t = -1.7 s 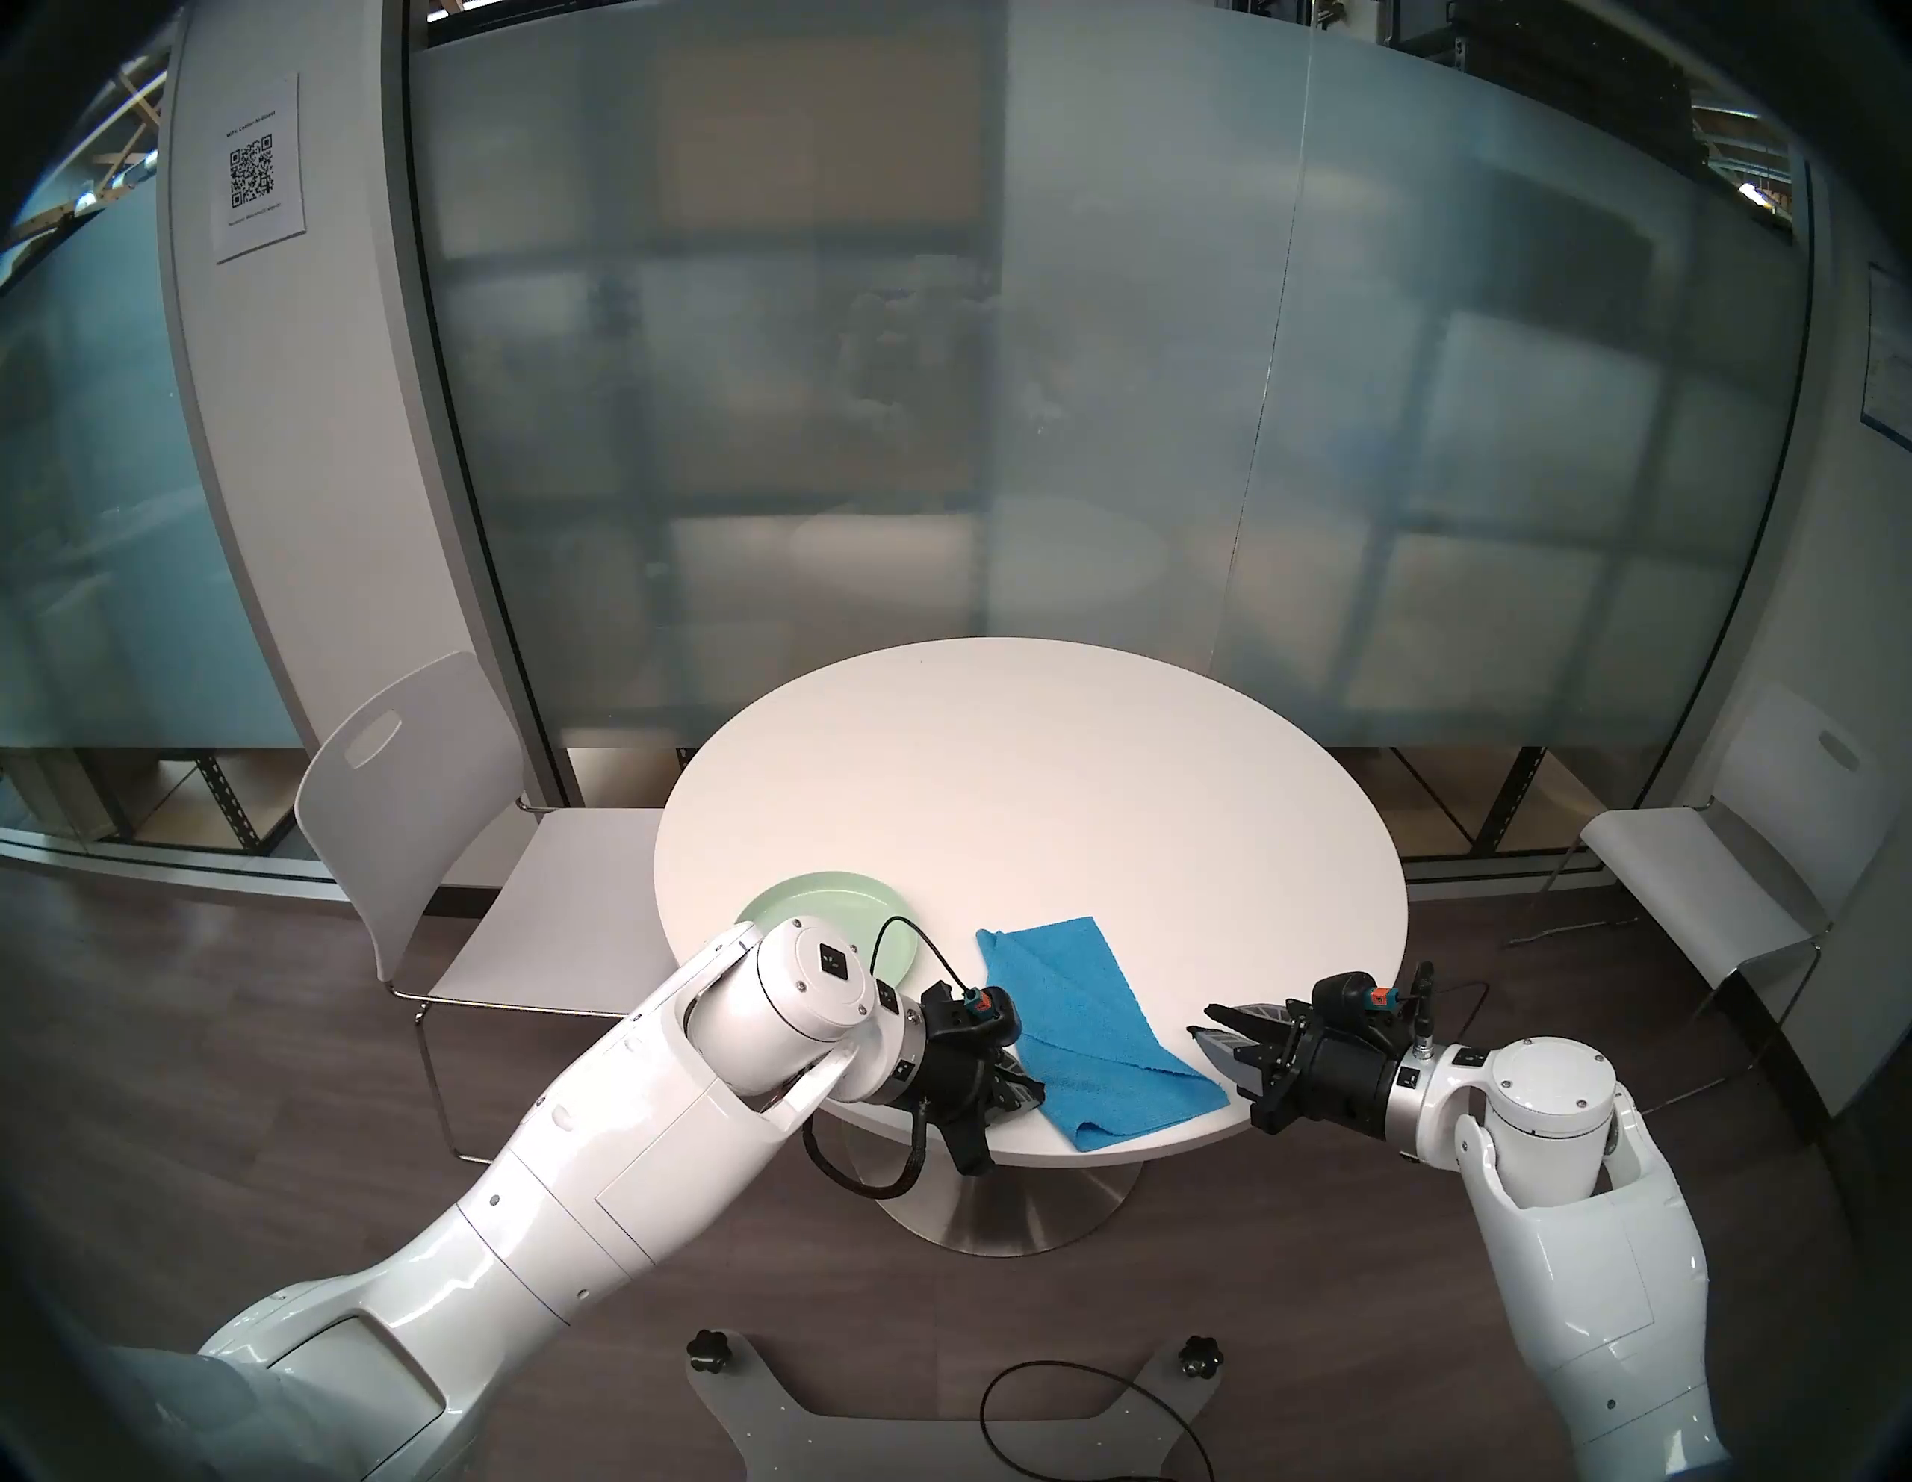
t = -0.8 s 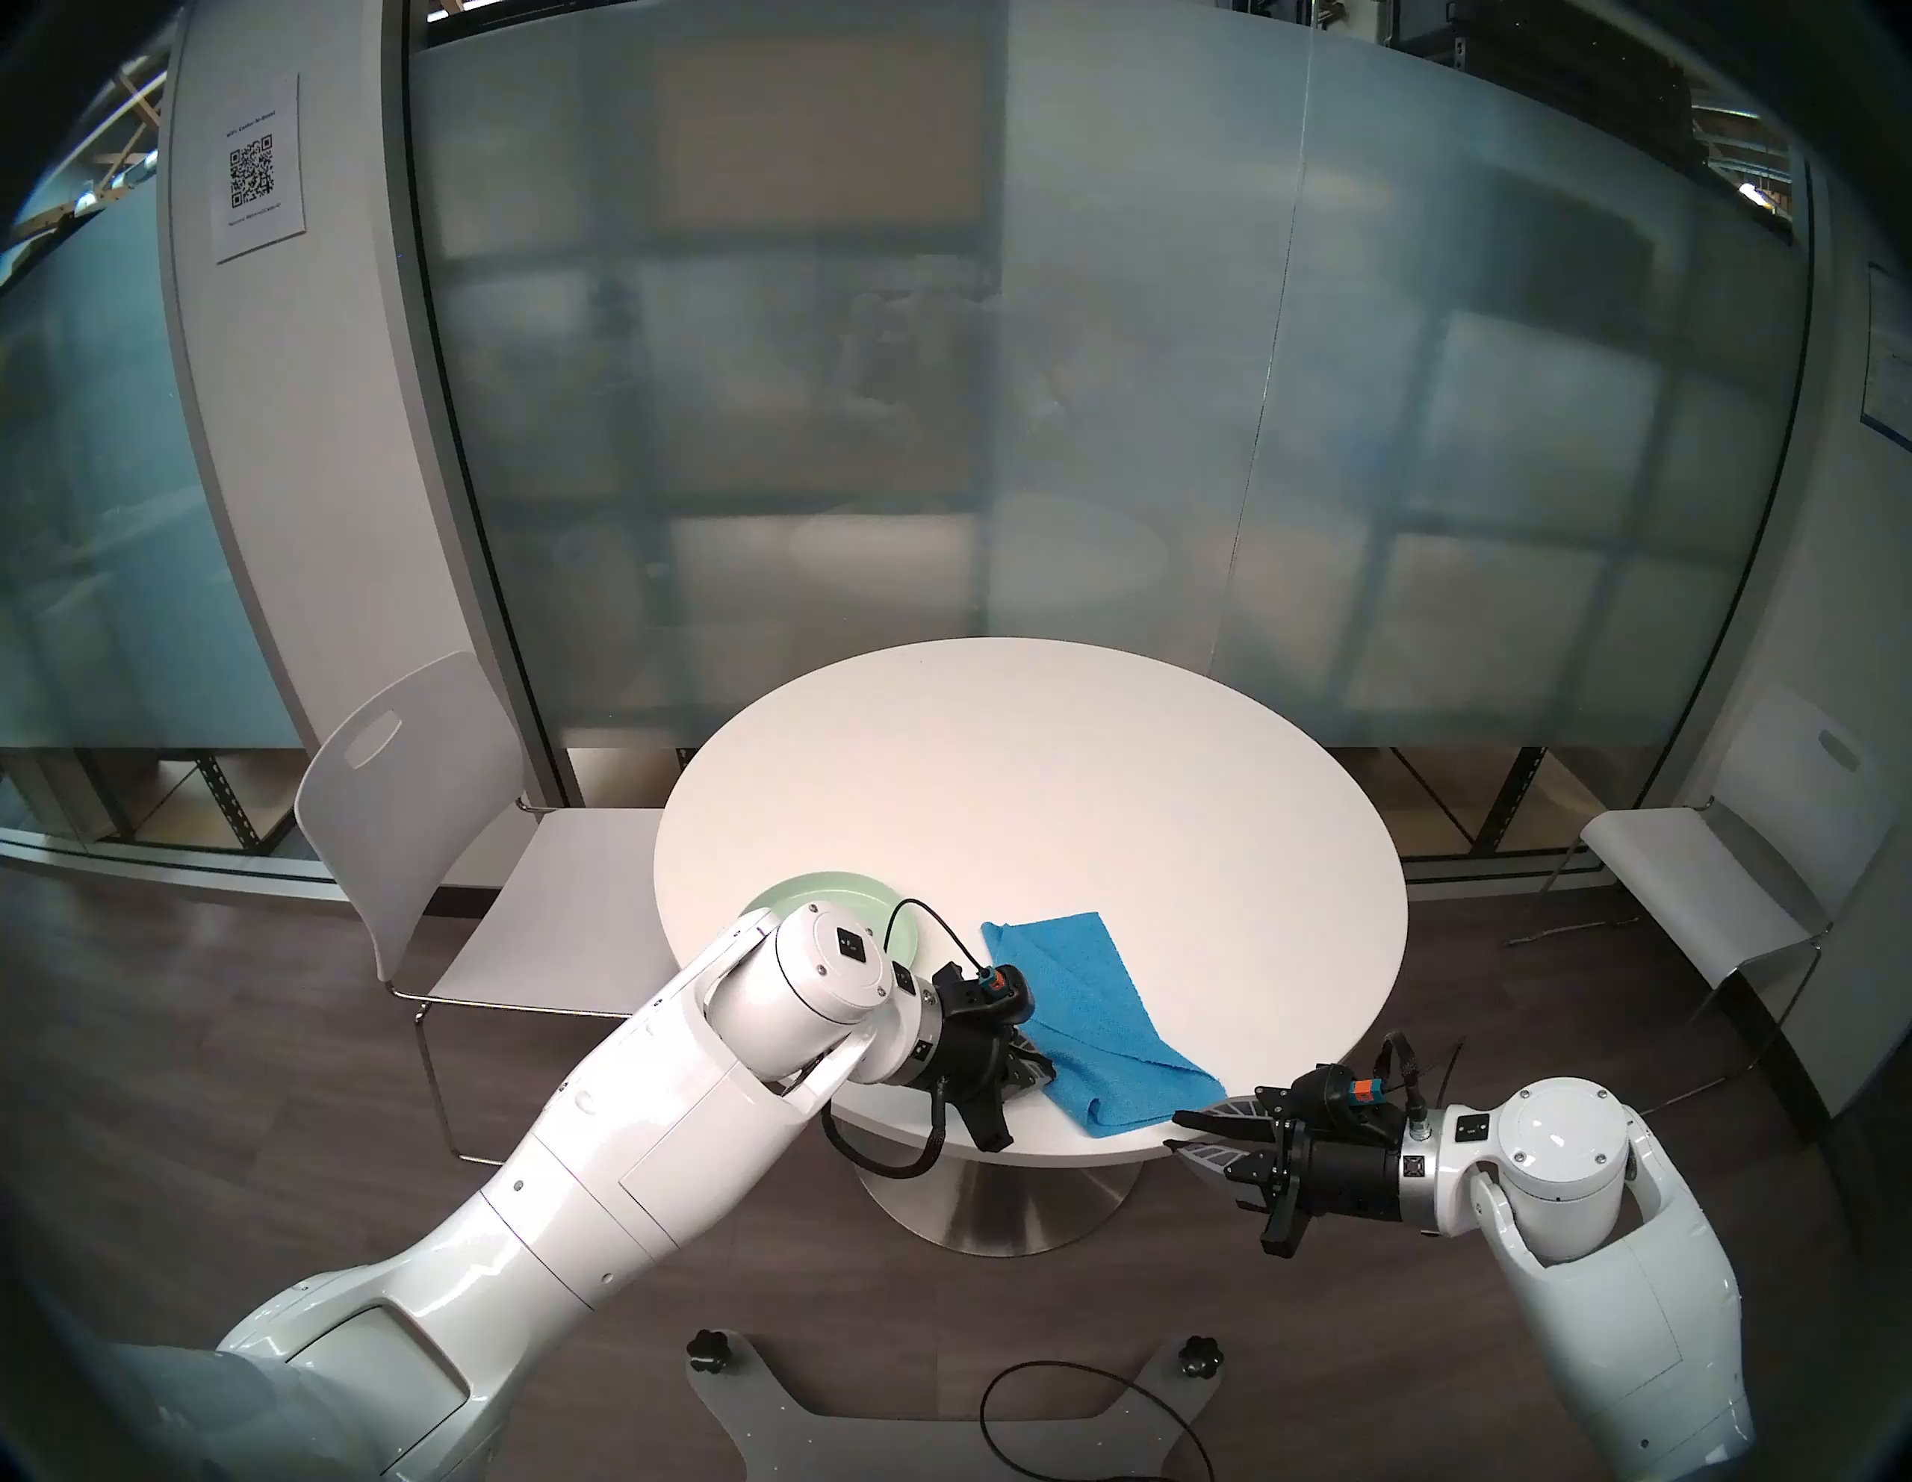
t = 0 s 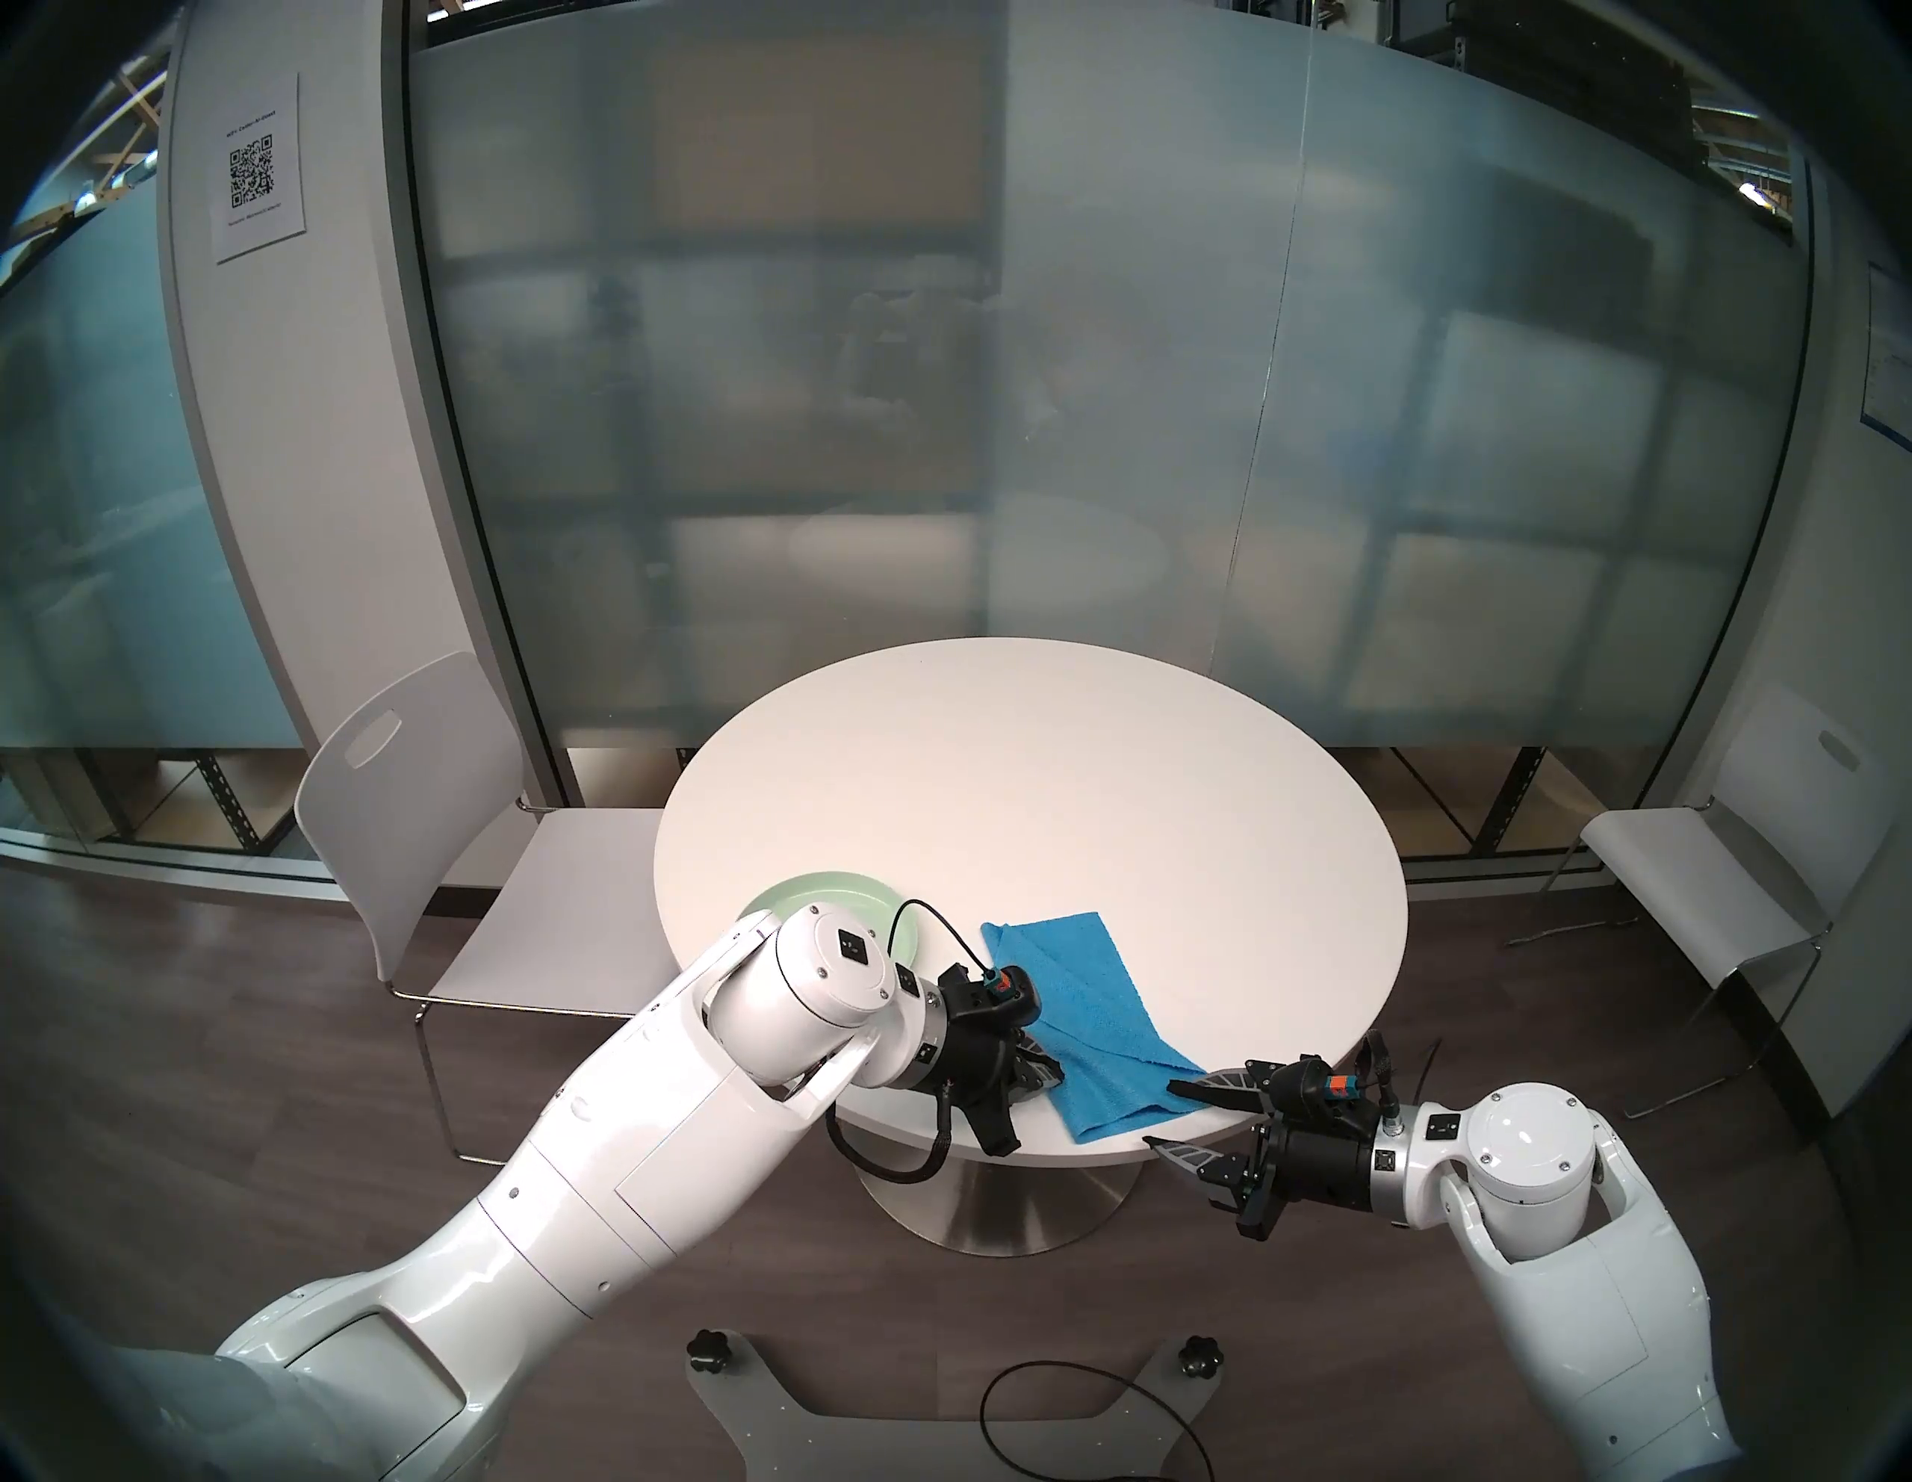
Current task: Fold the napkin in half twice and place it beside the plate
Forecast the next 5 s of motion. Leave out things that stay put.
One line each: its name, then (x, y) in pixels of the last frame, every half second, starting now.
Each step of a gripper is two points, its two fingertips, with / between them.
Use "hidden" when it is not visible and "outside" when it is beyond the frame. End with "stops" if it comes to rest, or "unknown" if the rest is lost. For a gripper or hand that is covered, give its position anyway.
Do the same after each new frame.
blue cloth napkin: (1087, 1031) (1087, 1031) (1087, 1031) (1087, 1031) (1087, 1031) (1089, 1029) (1090, 1022) (1096, 1037) (1081, 1031) (1095, 989) (1108, 947)
robot's left gripper: (1054, 1063)/(1061, 1080) (1051, 1067)/(1057, 1083) (1050, 1069)/(1056, 1085) (1047, 1066)/(1053, 1082) (1046, 1061)/(1052, 1077) (1049, 1058)/(1054, 1074) (1035, 1032)/(1043, 1048) (1021, 1018)/(1030, 1036) (1002, 1026)/(1012, 1043) (955, 1023)/(966, 1039) (957, 1026)/(968, 1041)
robot's right gripper: (1174, 1085)/(1147, 1138) (1154, 1093)/(1137, 1129) (1162, 1081)/(1139, 1132) (1159, 1086)/(1138, 1135) (1156, 1090)/(1138, 1139) (1158, 1101)/(1147, 1132) (1162, 1115)/(1161, 1119) (1165, 1120)/(1164, 1123) (1144, 1094)/(1143, 1097) (1149, 1025)/(1148, 1027) (1156, 918)/(1154, 919)

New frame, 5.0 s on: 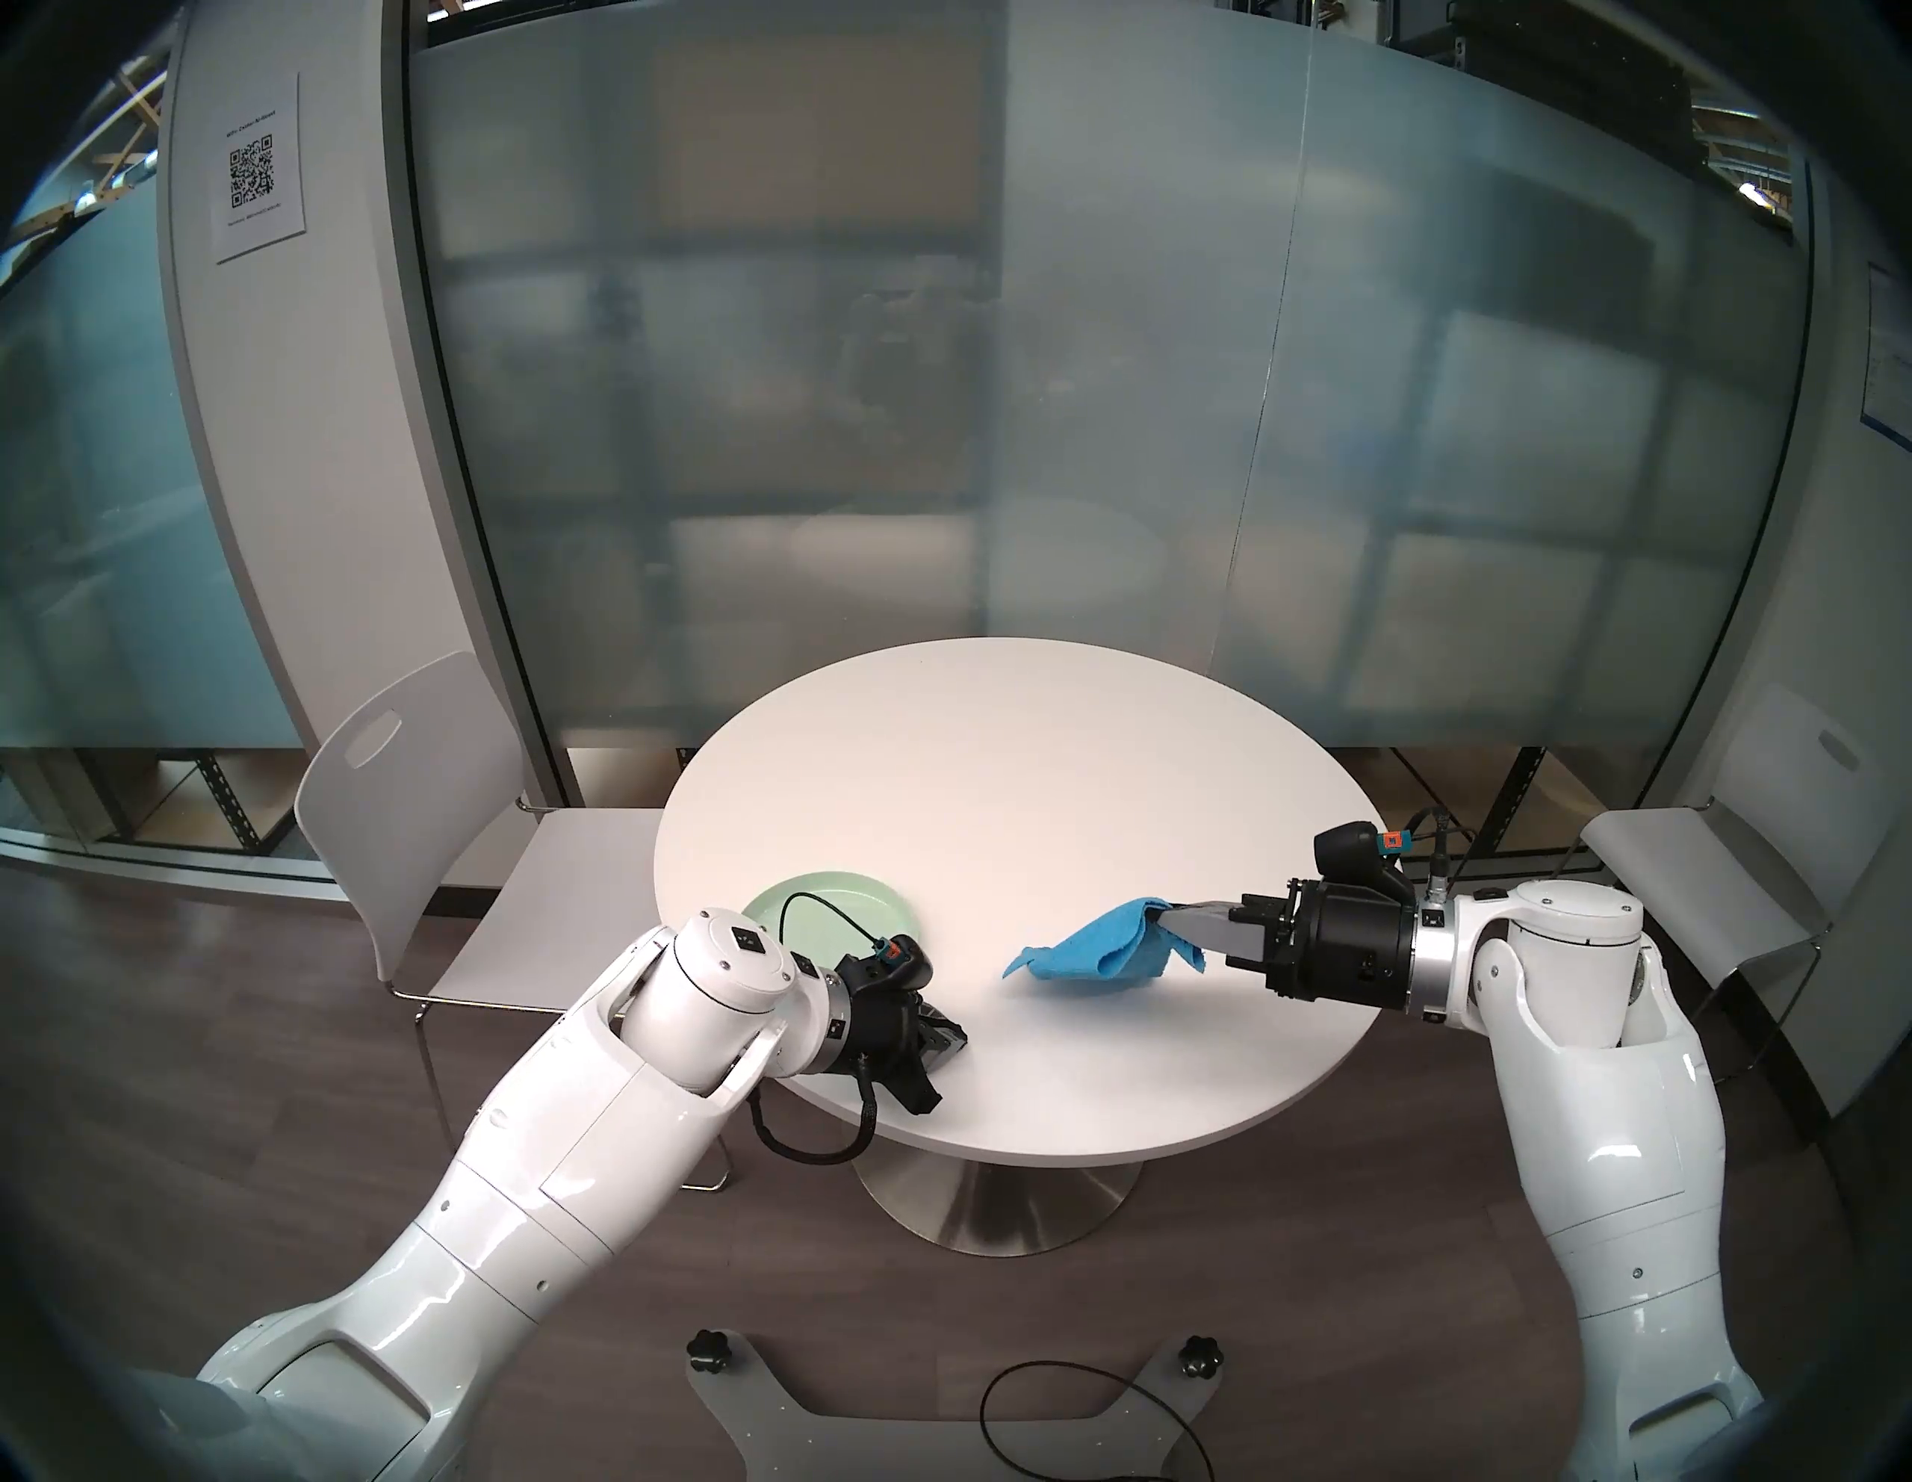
blue cloth napkin: (1108, 947) (1121, 911) (1134, 875) (1147, 843) (1174, 867) (1196, 882) (1202, 821) (1147, 840) (1104, 927) (1086, 980) (1079, 1011)
robot's left gripper: (957, 1026)/(968, 1041) (959, 1025)/(970, 1040) (962, 1027)/(973, 1043) (966, 1029)/(977, 1045) (967, 1028)/(977, 1044) (966, 1026)/(977, 1042) (963, 1024)/(974, 1040) (962, 1025)/(973, 1041) (963, 1022)/(975, 1038) (967, 997)/(978, 1014) (952, 985)/(962, 1003)
robot's right gripper: (1156, 918)/(1154, 919) (1172, 806)/(1171, 807) (1179, 775)/(1178, 776) (1191, 761)/(1190, 762) (1248, 758)/(1247, 759) (1228, 829)/(1226, 829) (1233, 754)/(1231, 754) (1187, 742)/(1186, 742) (1137, 889)/(1136, 890) (1111, 978)/(1110, 980) (1106, 1045)/(1105, 1046)

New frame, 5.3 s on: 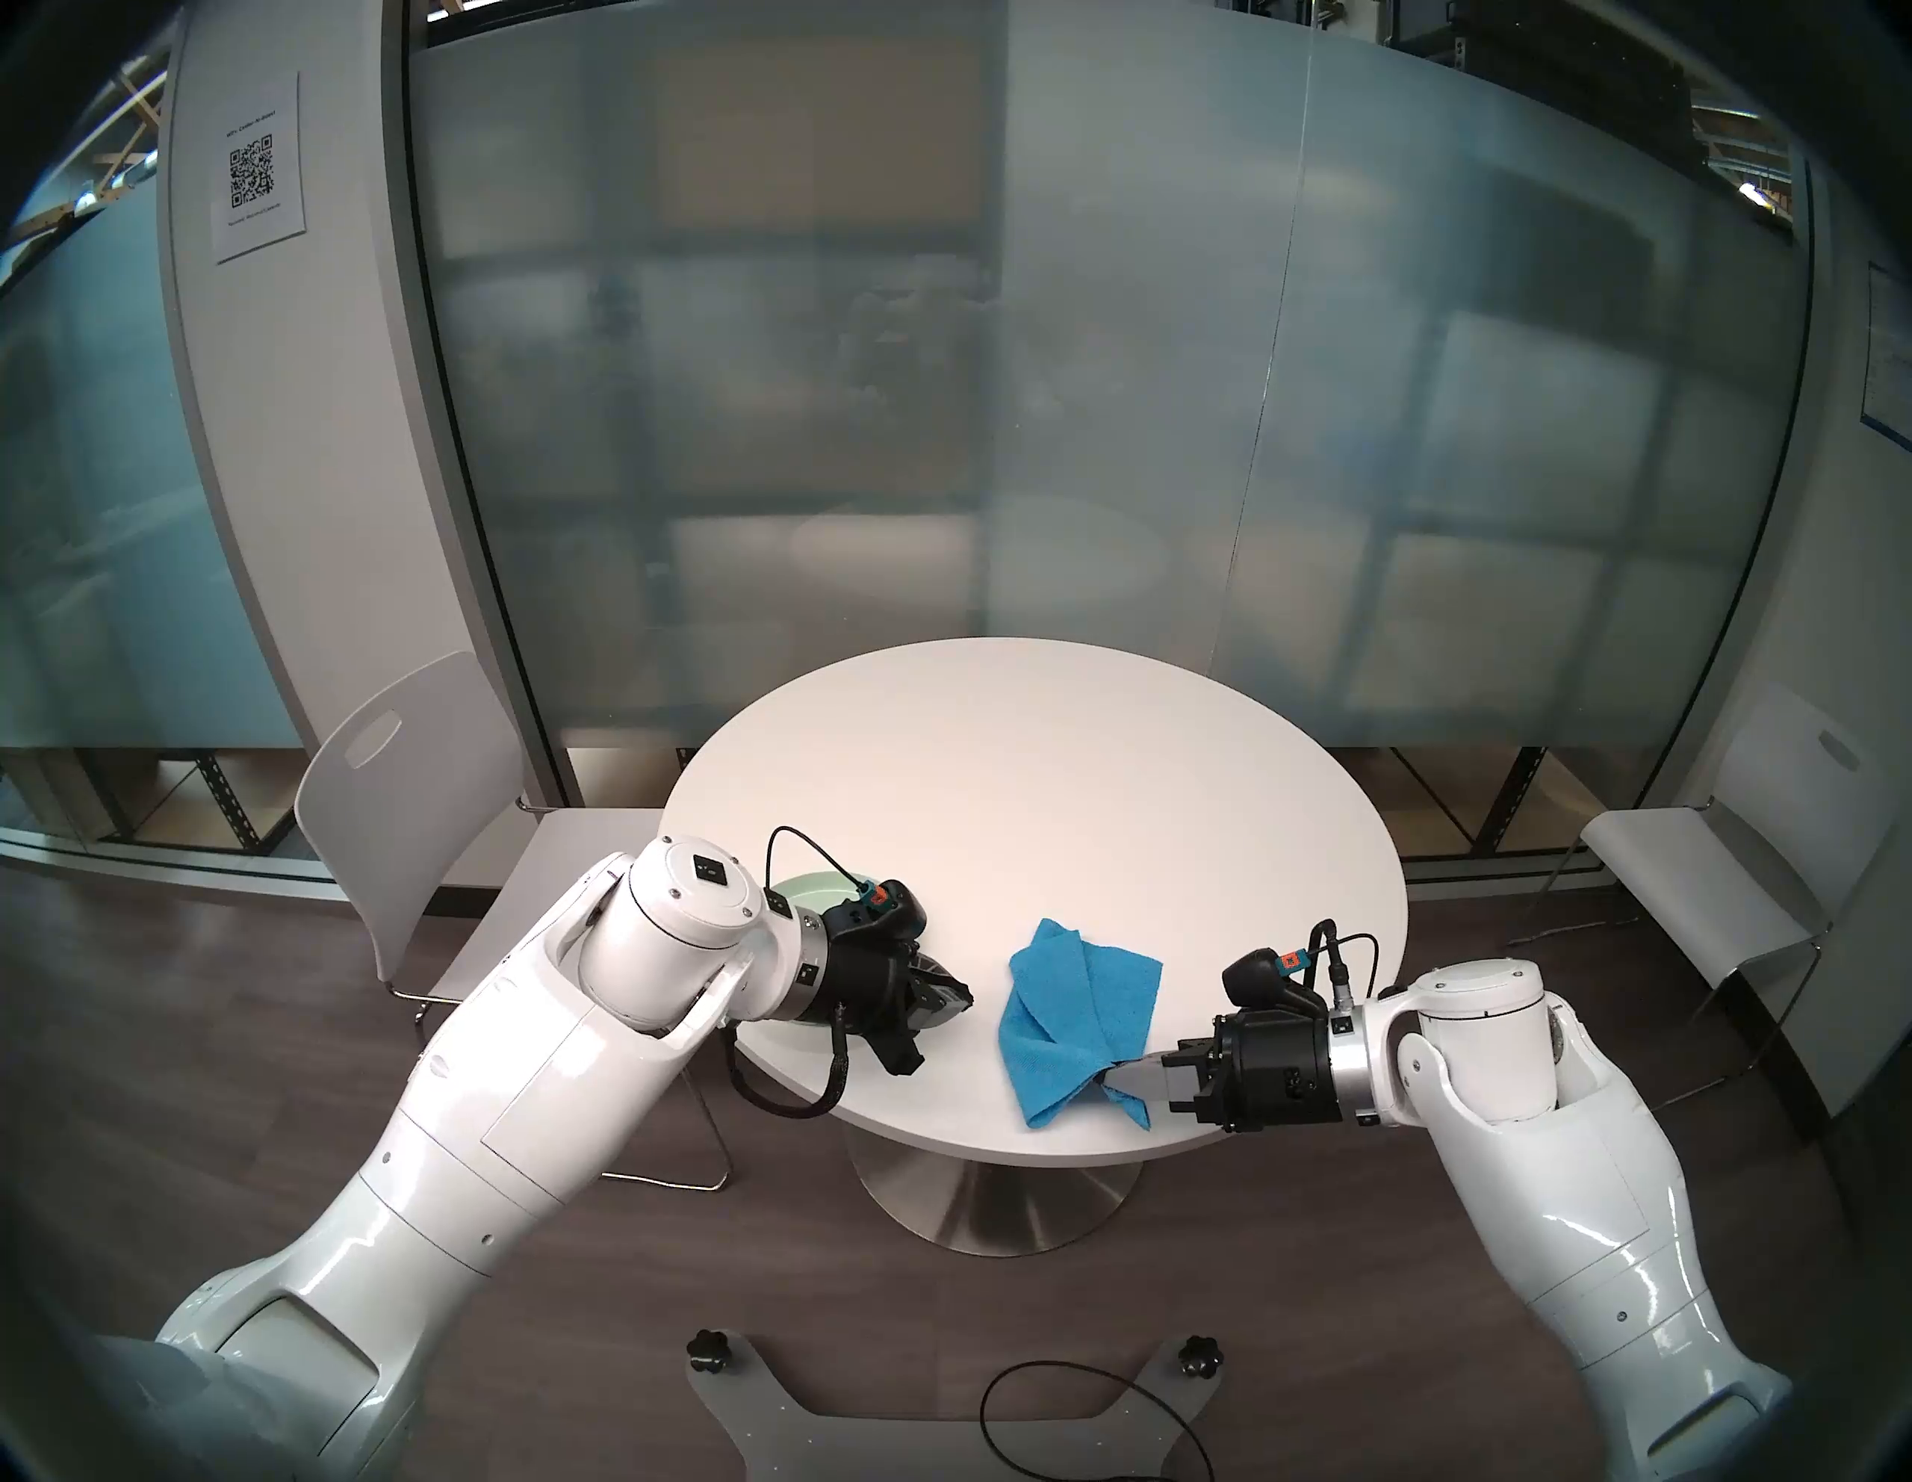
robot's left gripper: (962, 985)/(971, 1003) (986, 1016)/(995, 1035) (1015, 1067)/(1023, 1088) (983, 1085)/(991, 1105) (986, 1091)/(994, 1111) (965, 1098)/(970, 1119) (954, 1073)/(959, 1094) (993, 1051)/(999, 1072) (1014, 1098)/(1021, 1118) (1013, 1110)/(1019, 1130) (988, 1108)/(991, 1129)
robot's right gripper: (1102, 1072)/(1100, 1073) (1105, 1107)/(1104, 1109) (1078, 1100)/(1077, 1101) (1075, 1095)/(1074, 1096) (1074, 1108)/(1072, 1109) (1096, 1106)/(1085, 1119) (1138, 1115)/(1126, 1128) (1128, 1119)/(1116, 1133) (1120, 1119)/(1108, 1133) (1111, 1121)/(1099, 1135) (1127, 1115)/(1104, 1142)

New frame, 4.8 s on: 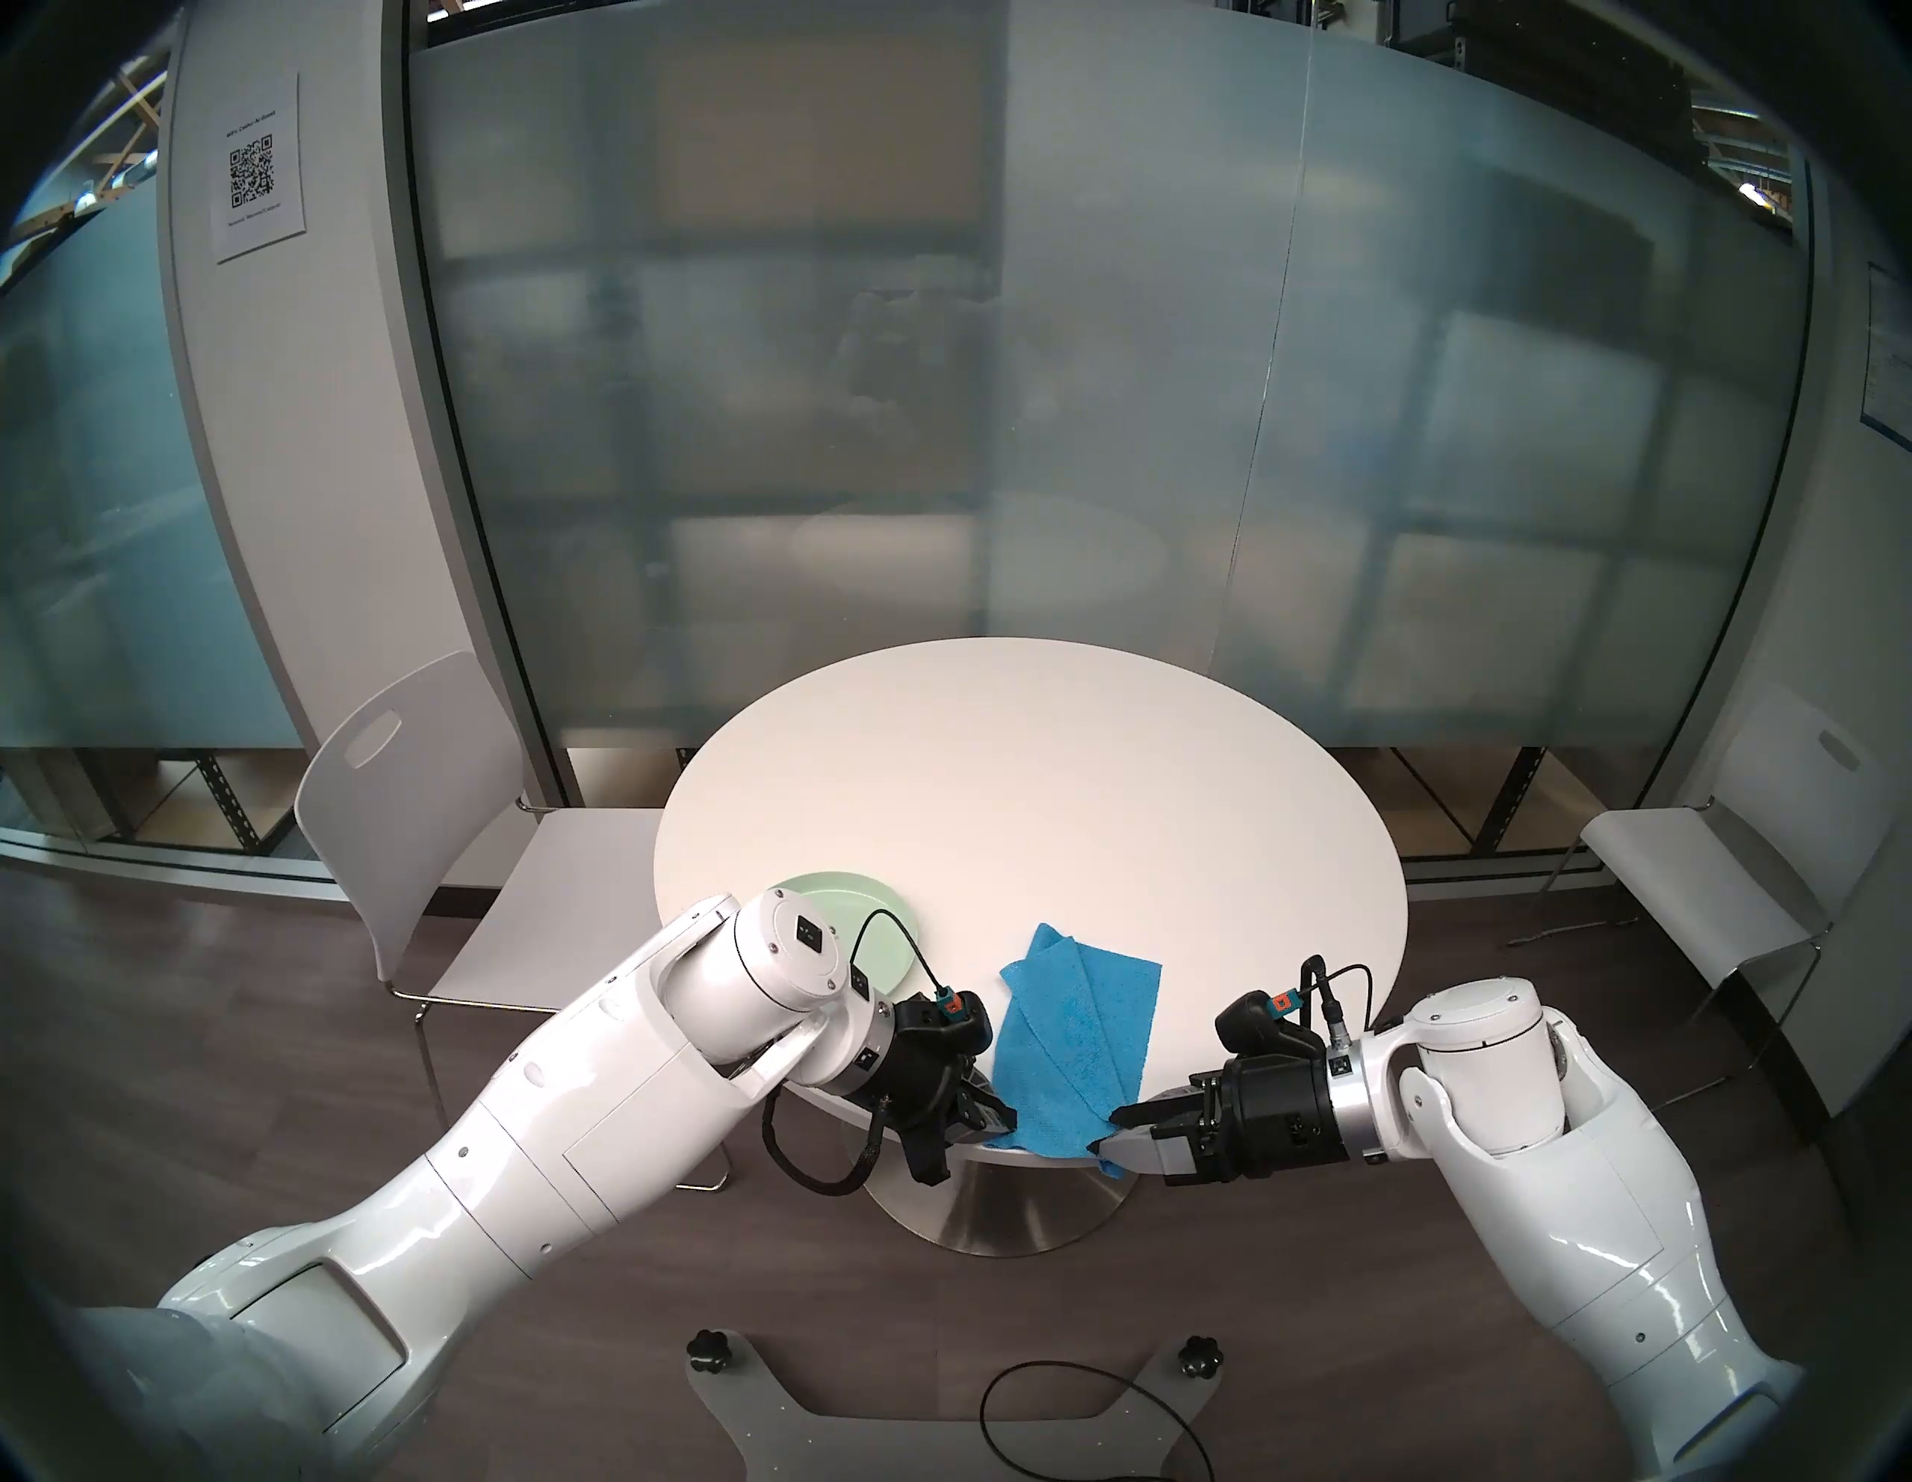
robot's left gripper: (1005, 1111)/(1010, 1132) (974, 1101)/(976, 1122) (967, 1090)/(969, 1110) (969, 1089)/(972, 1110) stops
robot's right gripper: (1111, 1122)/(1097, 1138) (1145, 1108)/(1119, 1139) (1158, 1031)/(1136, 1052) (1097, 997)/(1082, 1015) (1064, 1010)/(1053, 1031) (1054, 997)/(1043, 1016) (1033, 1005)/(1024, 1020) (1023, 1016)/(1019, 1024) (1028, 1019)/(1027, 1021) (1037, 1016)/(1035, 1018) (1061, 1016)/(1059, 1018)

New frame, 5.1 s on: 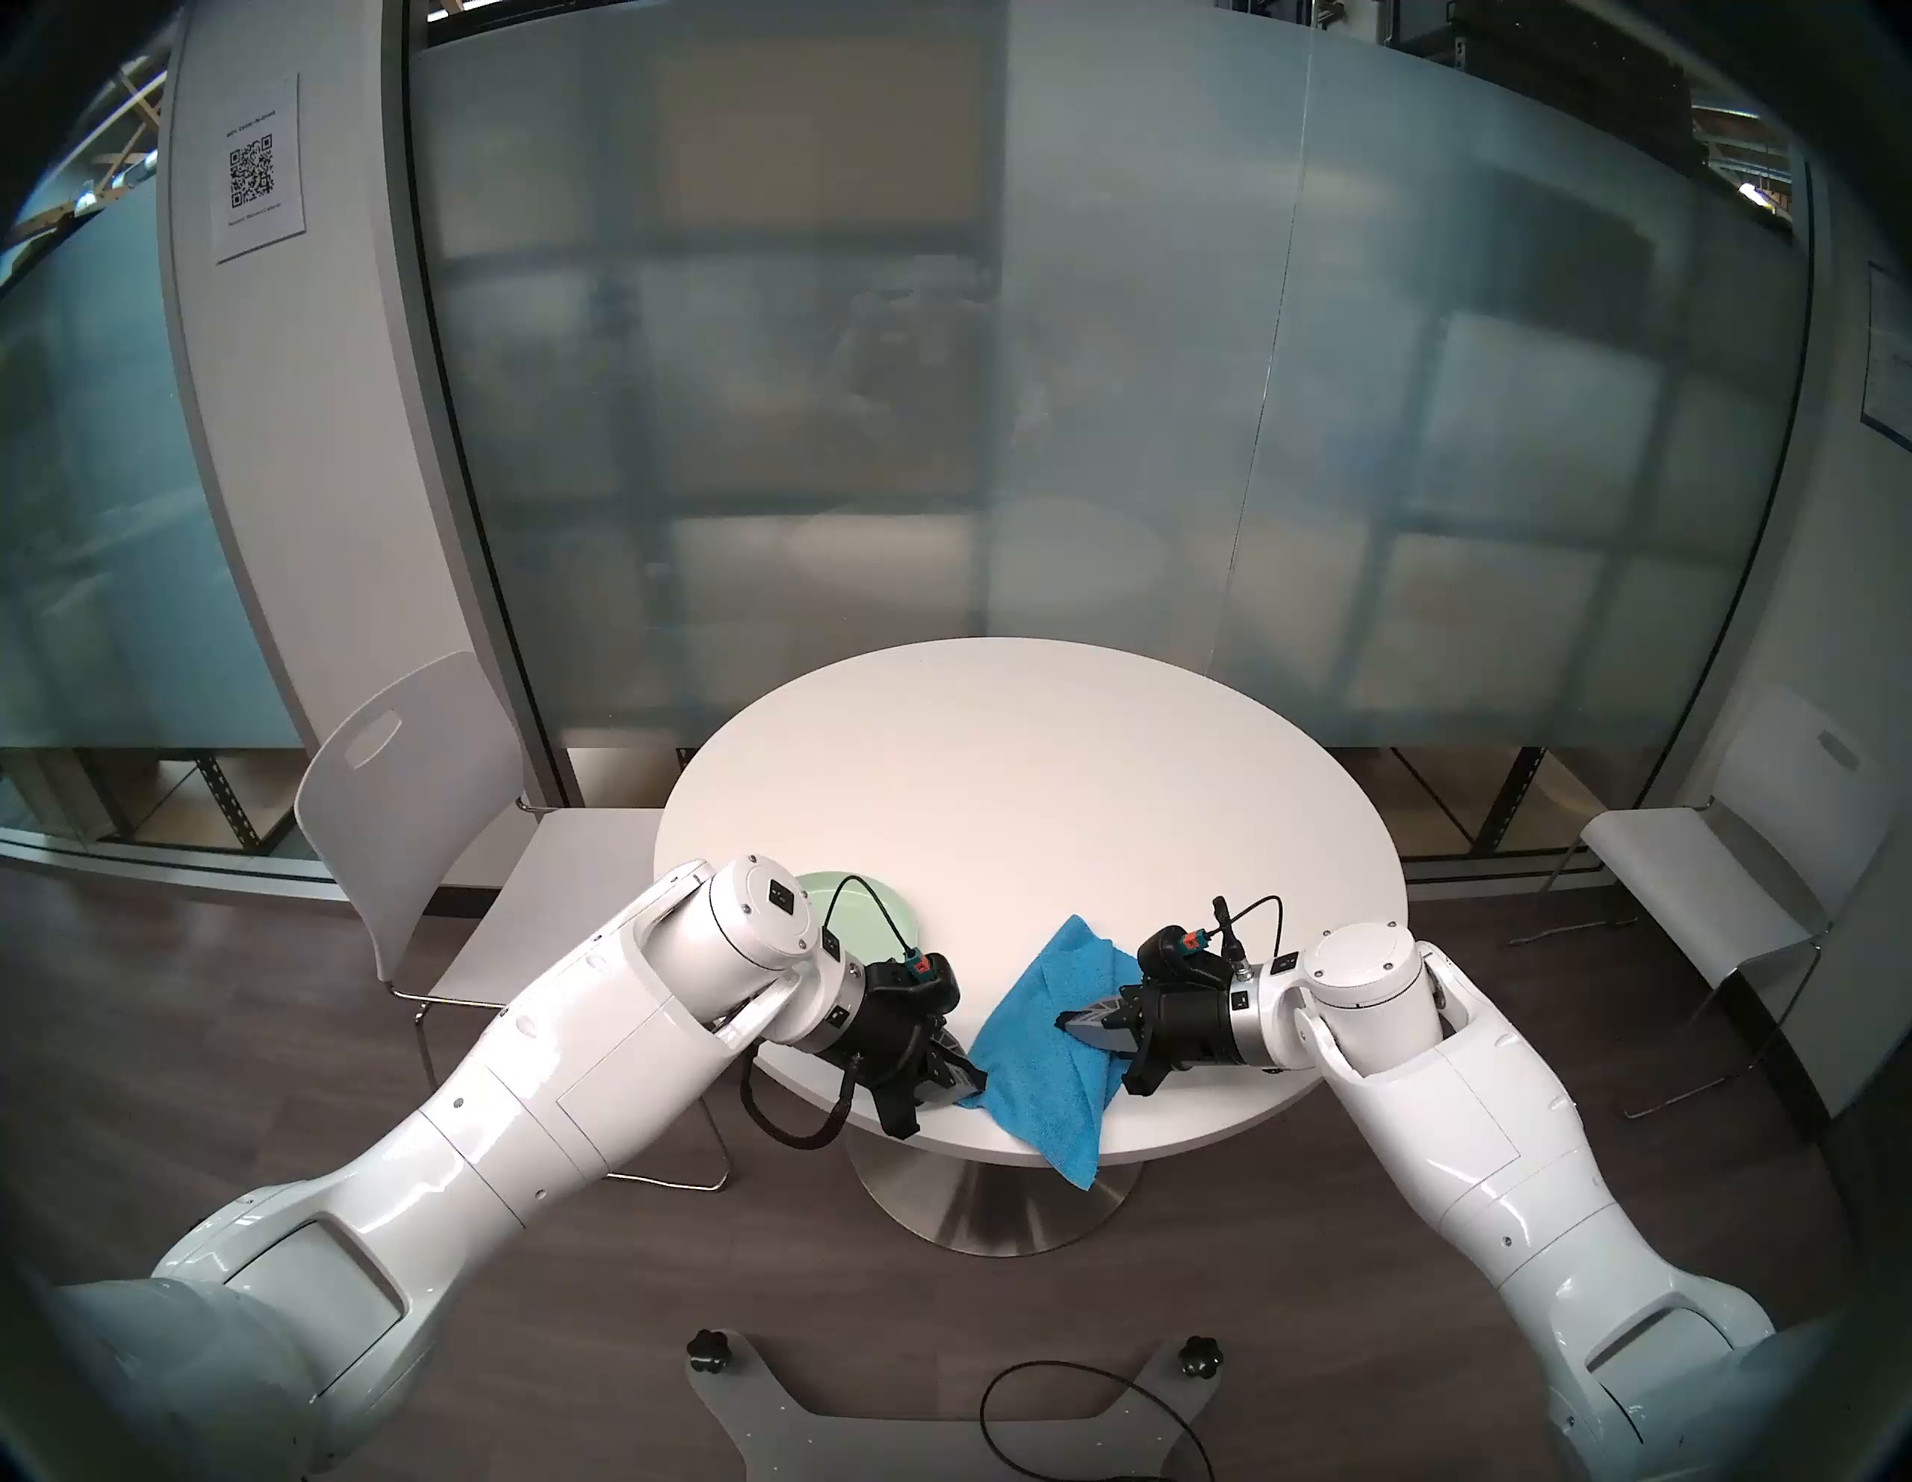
robot's right gripper: (1064, 1020)/(1062, 1022) (1077, 1030)/(1076, 1032) (1091, 1032)/(1090, 1034) (1107, 1021)/(1106, 1023) (1123, 1048)/(1121, 1050) (1143, 1051)/(1141, 1053) (1170, 1047)/(1168, 1049) (1199, 1014)/(1198, 1016) (1182, 1011)/(1173, 1020) (1171, 975)/(1143, 1002) (1164, 974)/(1132, 1005)

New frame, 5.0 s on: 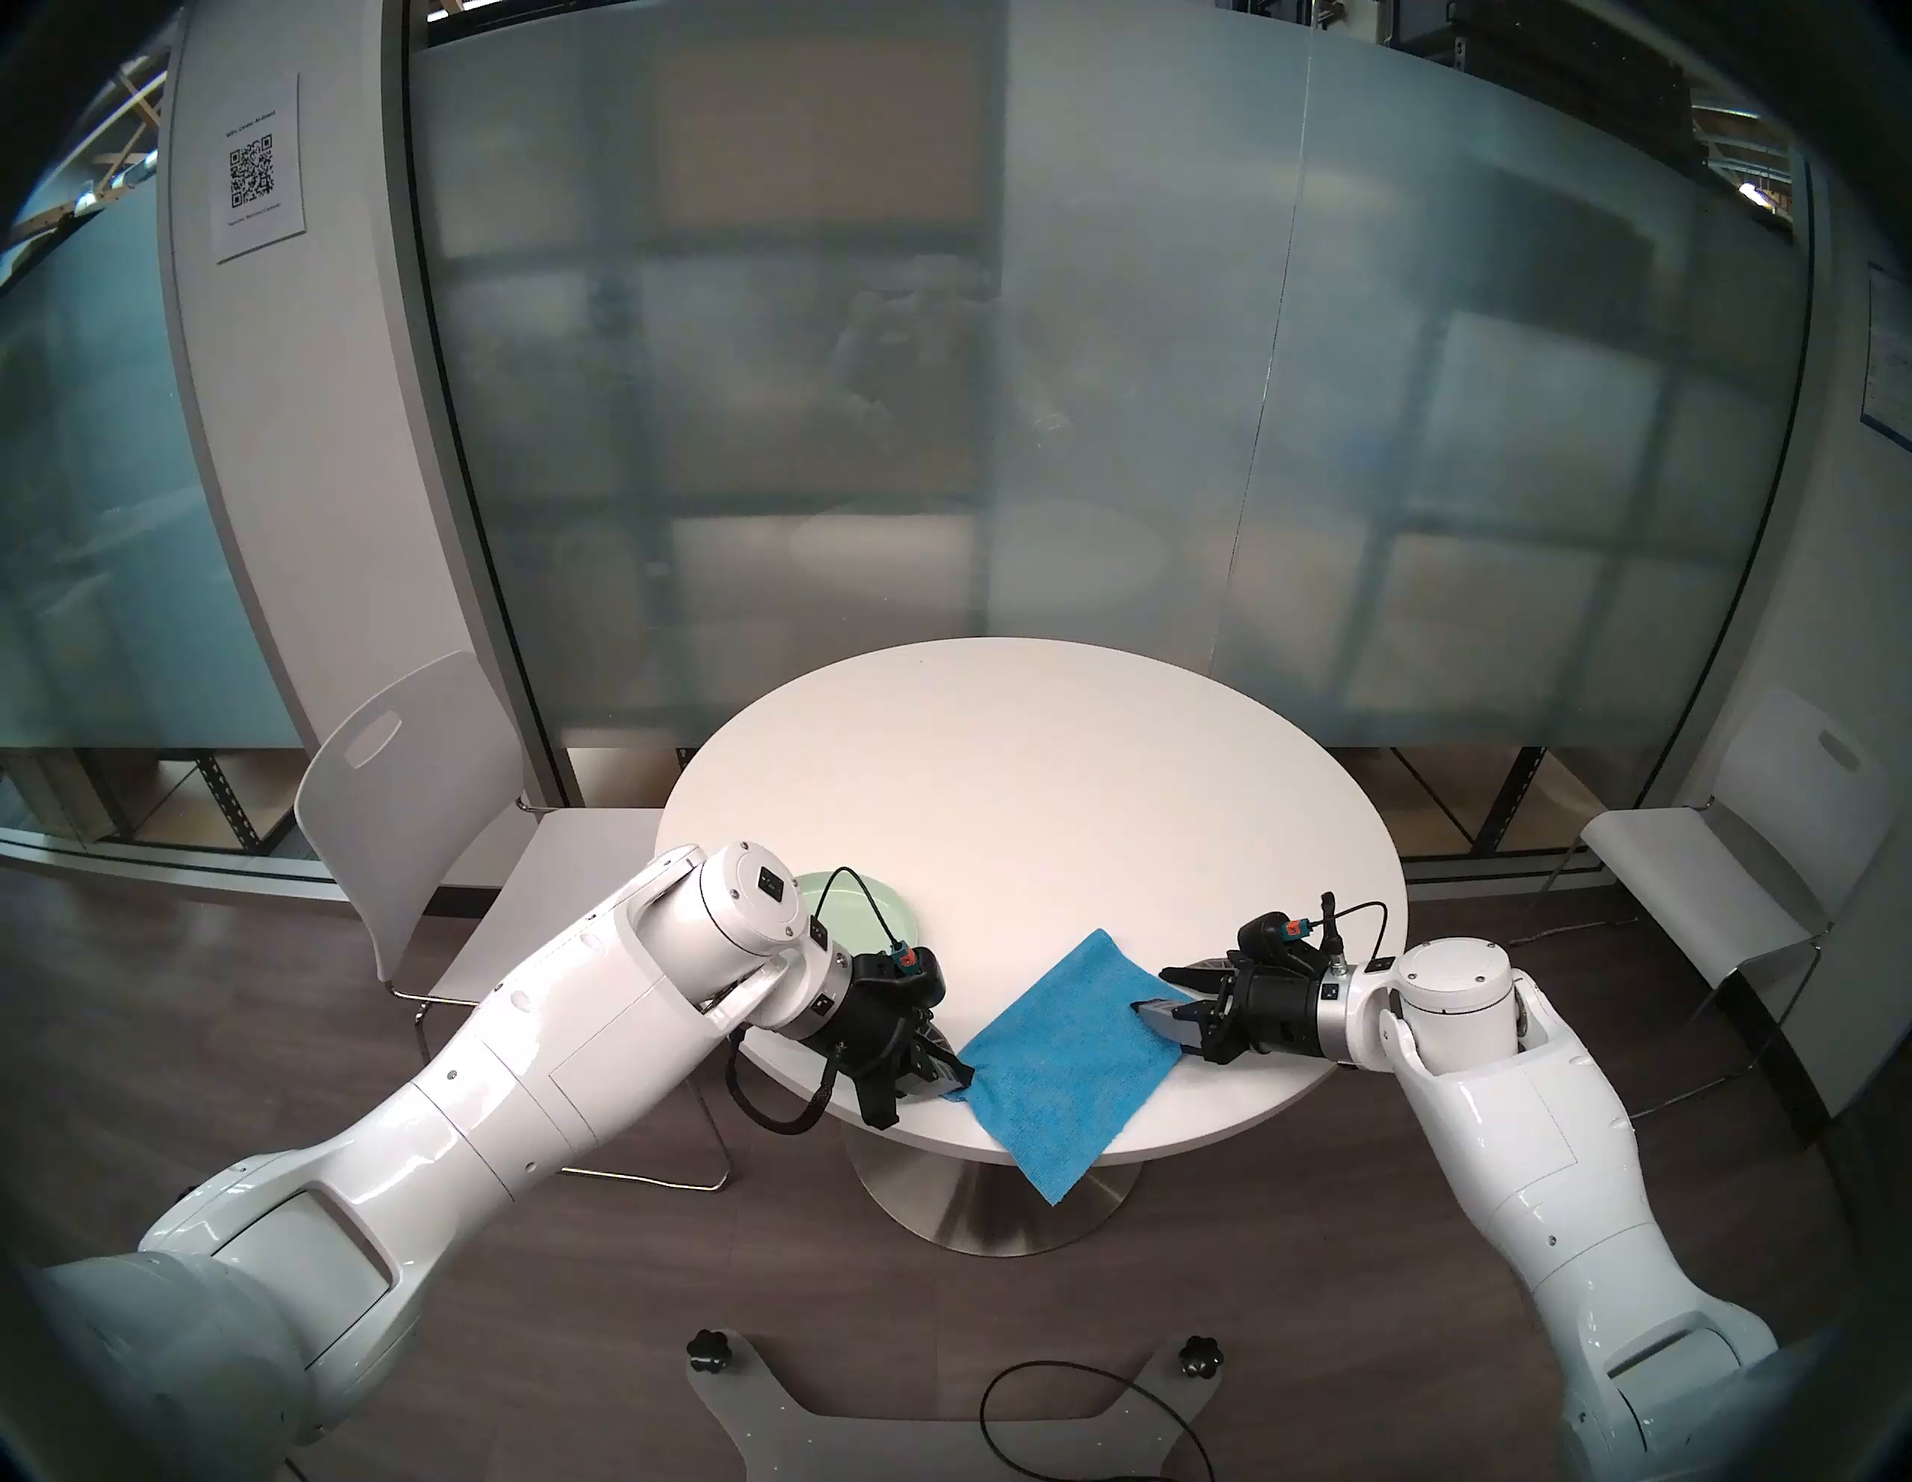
blue cloth napkin: (1075, 1061) (1072, 1061) (1075, 1058) (1075, 1051) (1077, 1044) (1087, 1037) (1096, 1031) (1119, 1006) stops
robot's left gripper: (959, 1068)/(962, 1087) (958, 1065)/(960, 1084) (957, 1065)/(960, 1084) (956, 1053)/(959, 1072) (961, 1042)/(965, 1061) (957, 1012)/(963, 1030) (960, 1012)/(965, 1030) (945, 992)/(951, 1009) (974, 980)/(982, 997) (1043, 999)/(1051, 1017) (1044, 1014)/(1052, 1031)
robot's right gripper: (1164, 974)/(1132, 1005) (1154, 981)/(1127, 1011) (1150, 994)/(1135, 1011) (1148, 1002)/(1142, 1008) (1146, 986)/(1145, 988) (1159, 979)/(1158, 981) (1167, 976)/(1166, 978) (1184, 926)/(1183, 928) (1178, 935)/(1176, 937) (1159, 960)/(1157, 962) (1149, 954)/(1147, 955)

